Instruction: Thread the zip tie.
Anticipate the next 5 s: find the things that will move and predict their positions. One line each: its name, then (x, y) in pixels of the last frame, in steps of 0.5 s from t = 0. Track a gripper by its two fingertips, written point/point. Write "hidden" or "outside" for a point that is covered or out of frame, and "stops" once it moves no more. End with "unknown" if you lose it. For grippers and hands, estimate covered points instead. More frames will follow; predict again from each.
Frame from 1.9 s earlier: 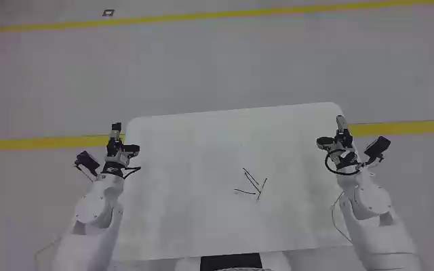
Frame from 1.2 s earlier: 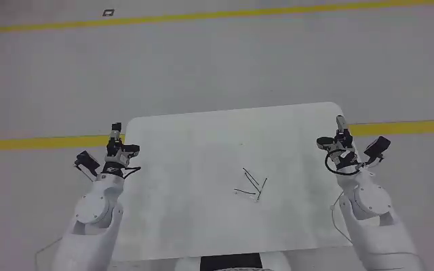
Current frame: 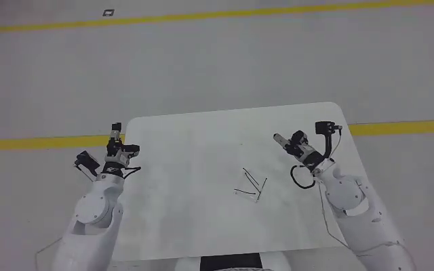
robot's right gripper: (273, 136)/(295, 136) (267, 140)/(290, 135) (247, 164)/(272, 144) (235, 180)/(258, 151) (234, 182)/(256, 153) (240, 200)/(257, 166) (238, 203)/(259, 174) (235, 201)/(259, 176) (233, 199)/(258, 173) (234, 196)/(260, 172) (246, 184)/(254, 177)

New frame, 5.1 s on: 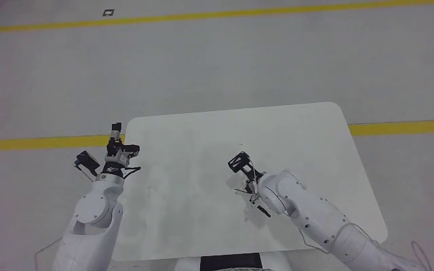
black zip tie: hidden hidden hidden hidden hidden hidden hidden hidden (250, 171) (246, 166) (243, 162)
robot's left gripper: (133, 147)/(116, 124) (133, 147)/(116, 124) (133, 147)/(116, 124) (133, 147)/(116, 124) (133, 147)/(116, 124) (133, 147)/(116, 124) (133, 147)/(116, 124) (133, 147)/(116, 124) (133, 147)/(116, 124) (133, 146)/(116, 124) (153, 147)/(144, 131)
robot's right gripper: (247, 182)/(253, 177) (247, 182)/(253, 177) (249, 181)/(254, 177) (249, 181)/(254, 177) (249, 182)/(256, 177) (247, 179)/(254, 174) (249, 175)/(252, 173) (250, 174)/(250, 174) (250, 170)/(250, 170) (246, 171)/(246, 171) (241, 158)/(242, 158)

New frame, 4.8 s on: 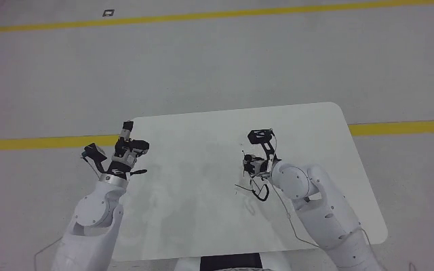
black zip tie: (244, 163) (242, 160) (238, 156) (232, 154) (230, 153) (227, 151) (226, 150) (224, 151) (222, 152) (220, 154) (219, 155)
robot's left gripper: (143, 142)/(128, 122) (156, 148)/(145, 132) (175, 160)/(175, 152) (185, 164)/(188, 158) (193, 173)/(212, 179) (195, 169)/(216, 178) (194, 163)/(221, 183) (195, 163)/(223, 183) (199, 158)/(225, 176) stops
robot's right gripper: (243, 162)/(243, 162) (240, 157)/(241, 157) (237, 154)/(237, 154) (231, 153)/(231, 153) (229, 150)/(230, 150) (227, 150)/(228, 150) (225, 148)/(225, 148) (225, 148)/(225, 148) (220, 151)/(220, 152) stops

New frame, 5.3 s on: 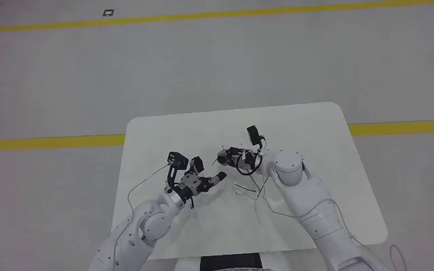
black zip tie: (218, 156) (219, 156) (219, 156) (218, 157) (216, 158) (215, 159) (215, 160) (215, 159) (214, 159) (208, 162) (201, 165)
robot's left gripper: (199, 160)/(225, 175) (207, 161)/(222, 170) (212, 163)/(218, 167) (211, 164)/(217, 167) (211, 164)/(216, 167) (212, 165)/(215, 166) (213, 166)/(213, 166) (213, 165)/(213, 166) (213, 164)/(214, 164) (209, 166)/(209, 166) (194, 169)/(194, 169)
robot's right gripper: (218, 154)/(218, 154) (219, 153)/(219, 153) (219, 153)/(219, 153) (218, 154)/(218, 154) (216, 156)/(216, 156) (215, 157)/(215, 158) (215, 157)/(215, 157) (214, 146)/(223, 166) (221, 141)/(231, 164) stops

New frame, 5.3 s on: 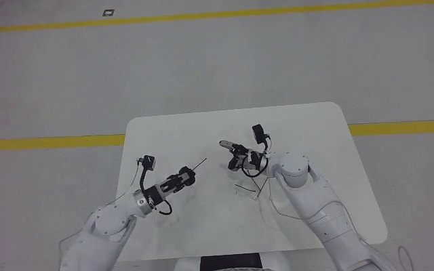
black zip tie: (197, 167) (191, 174) (192, 182) (193, 182) stops
robot's left gripper: (193, 172)/(193, 172) (188, 180)/(188, 180) (185, 189)/(185, 189) stops
robot's right gripper: (221, 141)/(231, 164) (223, 143)/(228, 167) (221, 148)/(217, 175) (216, 157)/(214, 181) (212, 162)/(211, 183) (206, 168)/(206, 180) (206, 170)/(205, 176) (206, 172)/(206, 175) stops

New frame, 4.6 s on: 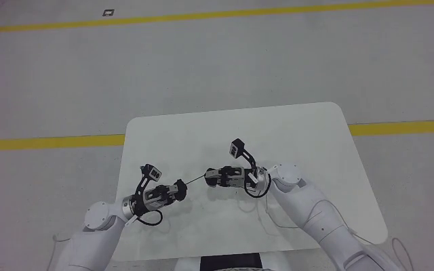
robot's left gripper: (186, 186)/(186, 186) (188, 188)/(184, 184) (189, 195)/(172, 180) (192, 194)/(177, 179) (195, 194)/(180, 179) (200, 192)/(186, 177) (201, 189)/(187, 175) (201, 188)/(188, 175) (199, 182)/(199, 182) stops
robot's right gripper: (204, 175)/(204, 175) (206, 174)/(206, 175) (207, 172)/(207, 172) (208, 168)/(208, 169) (204, 170)/(203, 170) (200, 171)/(200, 171) (198, 172)/(198, 173) (198, 178)/(198, 178) (199, 184)/(199, 184) (200, 185)/(200, 185) (199, 181)/(201, 189)

